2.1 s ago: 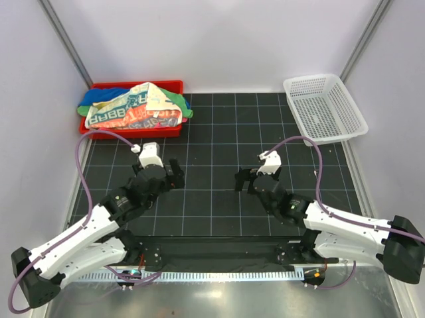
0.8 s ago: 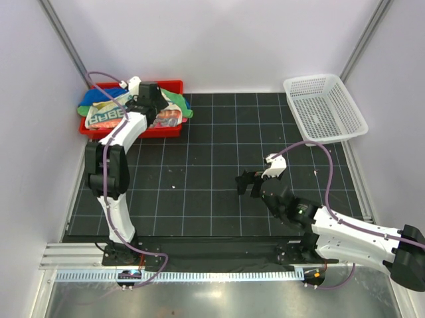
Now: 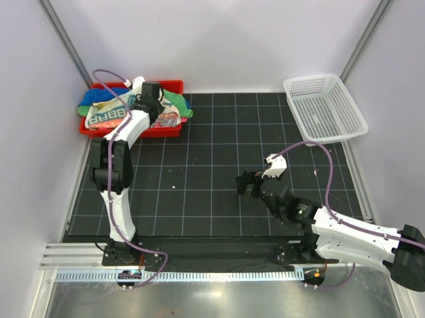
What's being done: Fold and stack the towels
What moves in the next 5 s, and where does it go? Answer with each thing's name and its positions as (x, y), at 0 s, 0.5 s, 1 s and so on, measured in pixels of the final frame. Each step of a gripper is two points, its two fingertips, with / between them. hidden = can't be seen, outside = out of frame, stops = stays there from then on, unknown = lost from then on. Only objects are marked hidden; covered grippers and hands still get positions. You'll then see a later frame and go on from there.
striped RABBIT print towel: (137, 111) (136, 111) (144, 121) (166, 145) (186, 165) (191, 166) (191, 166) (192, 166) (196, 167) (221, 168) (234, 168)
robot's left gripper: (154, 110)/(157, 108) (151, 100)/(151, 100) (164, 114)/(164, 114) (190, 153)/(191, 153) (215, 165)/(227, 165) (185, 158)/(204, 154) (170, 171)/(189, 166) (170, 173)/(188, 167) (171, 173)/(189, 167) (173, 173)/(191, 168) (165, 150)/(182, 144)
robot's right gripper: (237, 178)/(259, 176) (237, 178)/(260, 176) (237, 178)/(260, 176) (237, 178)/(260, 177) (241, 182)/(264, 182) (231, 190)/(252, 190) (220, 190)/(240, 191) (224, 184)/(235, 185) (236, 185)/(236, 185) (283, 162)/(283, 162) (280, 169)/(284, 171)

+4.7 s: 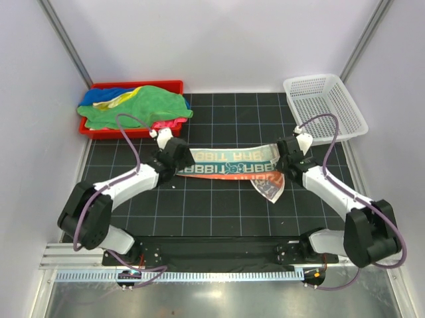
striped RABBIT print towel: (234, 168) (234, 168) (234, 168) (234, 168) (234, 168) (234, 168) (234, 168) (235, 167) (236, 165) (232, 163) (225, 182)
robot's left gripper: (171, 165)/(189, 158) (168, 148)/(184, 143) (166, 149)/(178, 146) (170, 149)/(181, 146) (172, 149)/(180, 147) (174, 149)/(178, 148) (176, 149)/(176, 149) (176, 149)/(176, 149) (176, 150)/(176, 150) (158, 155)/(158, 155) (153, 160)/(153, 160)
robot's right gripper: (283, 166)/(284, 166) (279, 168)/(288, 171) (278, 160)/(288, 164) (278, 158)/(289, 162) (280, 154)/(291, 159) (280, 153)/(291, 158) (281, 146)/(291, 151) (286, 150)/(286, 150) (287, 145)/(288, 146) (296, 144)/(296, 144) (281, 151)/(282, 151)

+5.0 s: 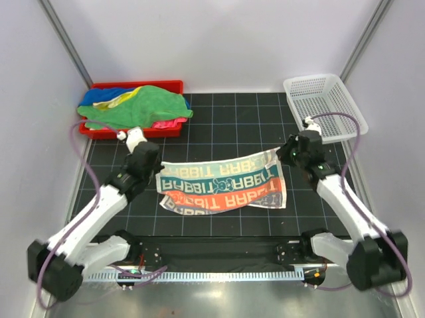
striped RABBIT print towel: (224, 184) (219, 176) (220, 172) (222, 173) (225, 177) (226, 179) (226, 180) (229, 182) (234, 185) (239, 187) (237, 184)
robot's left gripper: (155, 160)/(155, 160) (156, 146)/(157, 146) (155, 145)/(161, 142) (166, 149)/(181, 143) (229, 184)/(244, 187) (272, 212)/(285, 218) (276, 214)/(289, 221) (283, 216)/(285, 217) (282, 221)/(282, 221) (299, 219)/(299, 219) (266, 200)/(266, 200)
robot's right gripper: (278, 152)/(279, 152) (275, 147)/(275, 147) (276, 141)/(276, 141) (278, 145)/(278, 145) (289, 160)/(290, 161) (292, 164)/(293, 164) (292, 166)/(292, 166) (292, 166)/(293, 167) (295, 166)/(296, 166) (306, 164)/(306, 164) (288, 146)/(288, 147)

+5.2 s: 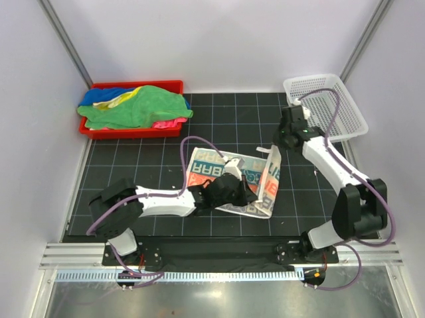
striped RABBIT print towel: (236, 182) (229, 180) (225, 178) (221, 178) (219, 179) (217, 178) stops
robot's left gripper: (257, 197)/(257, 197) (227, 186)/(227, 186) (208, 186)/(208, 186) (198, 187)/(198, 187) (192, 189)/(192, 189) (191, 191)/(191, 191) (188, 192)/(188, 192) (178, 198)/(187, 192) (179, 191)/(188, 187) (227, 193)/(237, 193) (233, 196)/(243, 197)
robot's right gripper: (275, 142)/(276, 143) (239, 137)/(240, 137) (220, 136)/(221, 136) (210, 136)/(211, 136) (207, 141)/(207, 141) (202, 141)/(203, 141) (199, 142)/(201, 143) (188, 139)/(196, 141) (211, 136)/(220, 138) (246, 149)/(255, 151) (246, 156)/(254, 157)

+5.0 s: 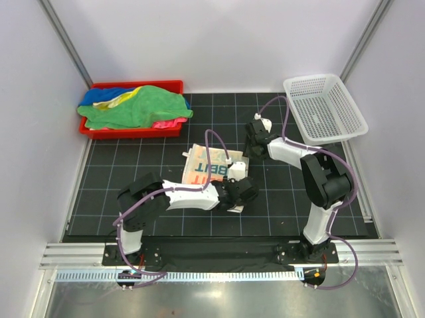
striped RABBIT print towel: (214, 179) (214, 179) (219, 179) (221, 180) (222, 179) stops
robot's left gripper: (233, 196)/(243, 197) (234, 197)/(243, 198) (244, 199)/(255, 201) (207, 166)/(222, 164) (195, 161)/(207, 162) (192, 170)/(203, 169) (202, 194)/(214, 191) (191, 193)/(207, 187) (188, 159)/(206, 158) (187, 161)/(203, 162) (187, 155)/(203, 154)
robot's right gripper: (246, 155)/(254, 157) (247, 156)/(252, 157) (244, 152)/(248, 152) (244, 138)/(256, 141) (239, 183)/(249, 186) (241, 175)/(251, 177) (232, 154)/(242, 155) (232, 157)/(243, 155) (240, 146)/(252, 146) (251, 155)/(261, 156) (248, 153)/(255, 153)

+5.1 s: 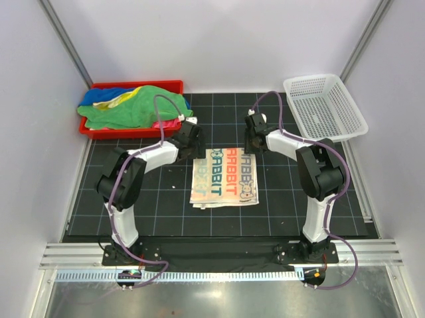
robot's left gripper: (186, 154)/(202, 154) (190, 153)/(202, 152) (193, 151)/(201, 151) (196, 151)/(200, 151) (197, 151)/(197, 151) (194, 142)/(194, 142) (193, 159)/(193, 159) (193, 170)/(193, 170) (193, 174)/(193, 174) (193, 178)/(194, 178) (183, 182)/(191, 180)
robot's right gripper: (248, 153)/(254, 153) (248, 153)/(256, 153) (250, 150)/(258, 151) (250, 150)/(253, 151) (251, 149)/(252, 149) (252, 142)/(253, 142) (252, 157)/(253, 157) (252, 170)/(253, 170) (251, 178)/(252, 178) (251, 181)/(253, 181) (251, 182)/(259, 184)

